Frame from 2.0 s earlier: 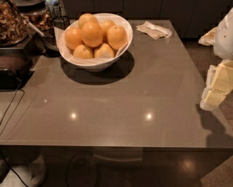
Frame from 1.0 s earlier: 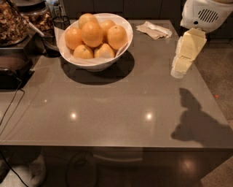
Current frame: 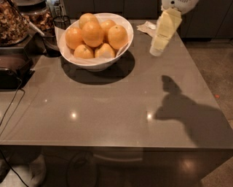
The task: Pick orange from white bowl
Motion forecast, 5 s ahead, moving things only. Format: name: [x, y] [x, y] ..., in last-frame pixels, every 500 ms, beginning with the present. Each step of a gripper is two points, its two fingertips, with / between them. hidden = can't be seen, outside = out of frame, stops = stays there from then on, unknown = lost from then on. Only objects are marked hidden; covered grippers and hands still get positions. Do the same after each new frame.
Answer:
white gripper with yellowish fingers: [155, 54]/[162, 8] [144, 48]/[152, 5] [134, 42]/[142, 2] [117, 37]/[124, 2] [101, 35]/[107, 4] [98, 36]/[103, 6] [95, 37]/[100, 8] [93, 37]/[98, 11] [92, 40]/[96, 15] [91, 42]/[95, 18] [90, 45]/[95, 22]

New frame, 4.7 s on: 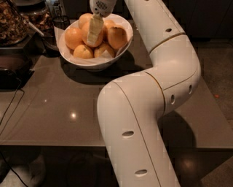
orange: [92, 34] [92, 34] [92, 34] [92, 34] [92, 33] [92, 28] [92, 23] [91, 25] [93, 29] [95, 31] [97, 28]
white gripper with yellowish fingers: [91, 43]/[95, 20] [90, 45]/[94, 23] [91, 46]/[94, 26] [91, 45]/[94, 26] [90, 45]/[94, 26] [91, 41]/[94, 21] [92, 37]/[95, 17] [91, 38]/[94, 19] [91, 41]/[94, 22] [92, 44]/[95, 23] [93, 42]/[96, 21]

